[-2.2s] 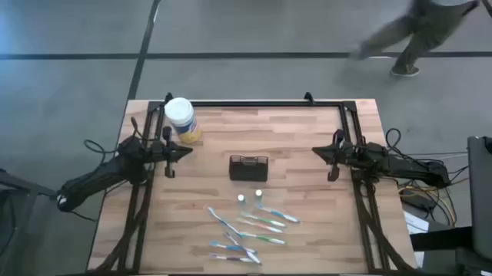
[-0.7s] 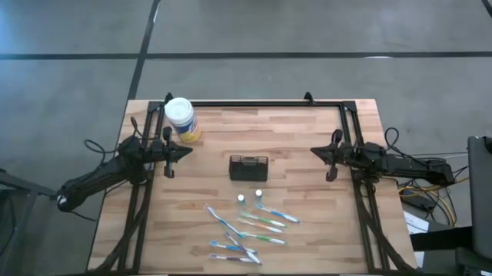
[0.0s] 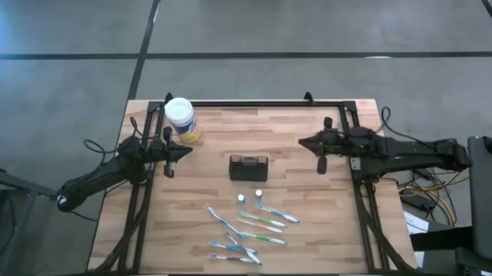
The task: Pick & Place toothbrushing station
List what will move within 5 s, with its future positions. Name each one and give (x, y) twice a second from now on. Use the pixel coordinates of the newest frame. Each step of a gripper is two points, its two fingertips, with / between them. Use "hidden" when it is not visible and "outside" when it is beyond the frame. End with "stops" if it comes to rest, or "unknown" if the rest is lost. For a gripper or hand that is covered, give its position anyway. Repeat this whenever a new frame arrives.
robot's right gripper: (297, 142)/(297, 141) (272, 160)/(273, 153) (262, 180)/(264, 170) (258, 197)/(257, 186) (257, 202)/(254, 191) (259, 200)/(256, 190) (259, 198)/(256, 190) (258, 197)/(256, 191) (257, 195)/(256, 191) (253, 187)/(251, 183) (257, 161)/(256, 157)

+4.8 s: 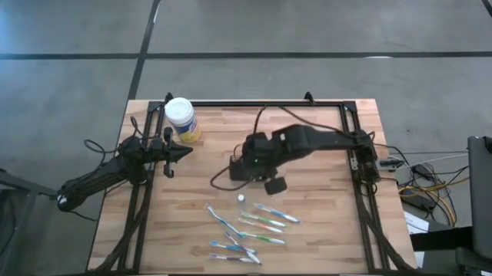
robot's right gripper: (255, 172)/(253, 168) (254, 155)/(251, 151) (247, 162)/(245, 159) (246, 164)/(244, 161) (248, 168)/(245, 165) (249, 171)/(246, 168) (248, 171)/(245, 169) (247, 173)/(244, 170) (245, 174)/(241, 170) stops

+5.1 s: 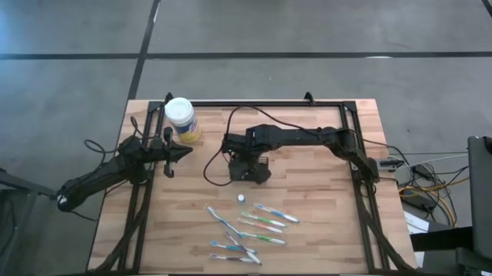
robot's left gripper: (192, 149)/(192, 150) (192, 149)/(192, 150) (192, 149)/(192, 150) (192, 149)/(192, 150) (187, 142)/(187, 142) (192, 139)/(192, 139) (221, 172)/(220, 176) (241, 189)/(234, 201) (245, 194)/(237, 205) (248, 194)/(240, 205) (250, 194)/(241, 204)
robot's right gripper: (242, 172)/(238, 168) (240, 166)/(238, 163) (297, 147)/(297, 147) (313, 158)/(313, 158) (316, 158)/(316, 158) (315, 158)/(315, 158) (314, 155)/(314, 155) (310, 158)/(310, 158) (307, 160)/(307, 160) stops

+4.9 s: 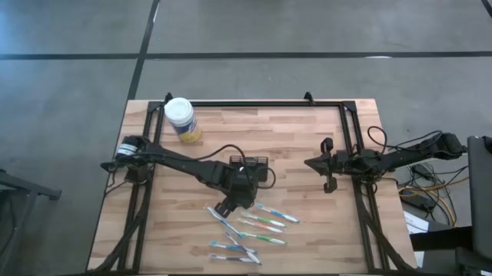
teal tube with white cap: hidden hidden hidden (231, 192) (214, 179) (214, 172) (238, 165) (245, 165) (248, 166) stops
robot's left gripper: (250, 194)/(241, 204) (247, 196)/(242, 203) (245, 198)/(242, 202) (233, 187)/(230, 192) (203, 171)/(201, 177) (204, 164)/(202, 170) (235, 156)/(234, 162) (256, 162)/(255, 167) (253, 158)/(252, 164) (251, 160)/(250, 166) (251, 163)/(250, 168)

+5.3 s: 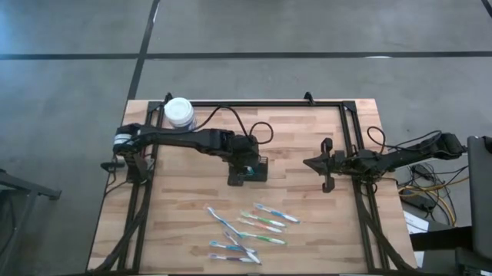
robot's left gripper: (251, 164)/(250, 169) (253, 165)/(252, 170) (255, 167)/(254, 172) (254, 167)/(253, 172) (254, 167)/(253, 171) (256, 167)/(254, 172) (257, 165)/(254, 174) (253, 155)/(250, 165) (207, 139)/(207, 140) (192, 144)/(192, 144) (191, 143)/(191, 143)

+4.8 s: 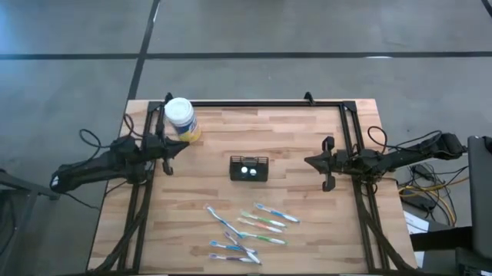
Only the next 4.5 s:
blue and white toothbrush: (278, 213) (278, 213) (278, 213) (278, 213) (278, 213) (278, 213) (278, 213) (278, 208) (272, 196) (278, 179)
robot's right gripper: (304, 159)/(304, 159) (301, 162)/(301, 162) (289, 168)/(289, 168) (279, 192)/(279, 191) (267, 211)/(268, 201) (266, 216)/(268, 205) (268, 216)/(269, 205) (269, 210)/(269, 209) (267, 199)/(267, 199) (271, 177)/(271, 177)

